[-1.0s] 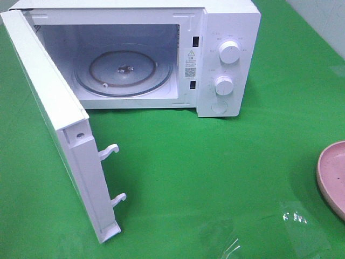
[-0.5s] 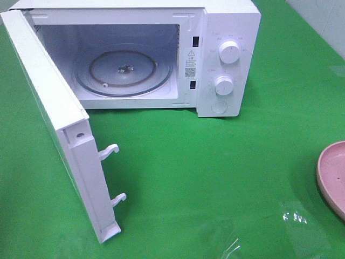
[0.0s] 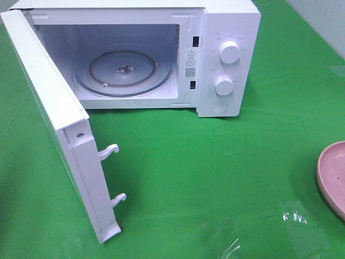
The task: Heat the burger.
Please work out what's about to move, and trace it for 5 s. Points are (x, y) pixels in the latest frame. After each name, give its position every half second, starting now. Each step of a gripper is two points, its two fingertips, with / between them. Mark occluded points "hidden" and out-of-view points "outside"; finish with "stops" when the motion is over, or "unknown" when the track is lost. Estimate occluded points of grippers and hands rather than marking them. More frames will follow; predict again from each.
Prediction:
white microwave door: (59, 117) (59, 117) (59, 117) (74, 109) (89, 101) (107, 84) (112, 70) (113, 66) stops
black robot gripper: outside outside outside outside (83, 125)/(71, 96) (123, 105)/(104, 81) (151, 82)/(129, 64) (179, 82)/(159, 63) (179, 90)/(161, 72) (165, 134)/(158, 117) (136, 208)/(133, 180)

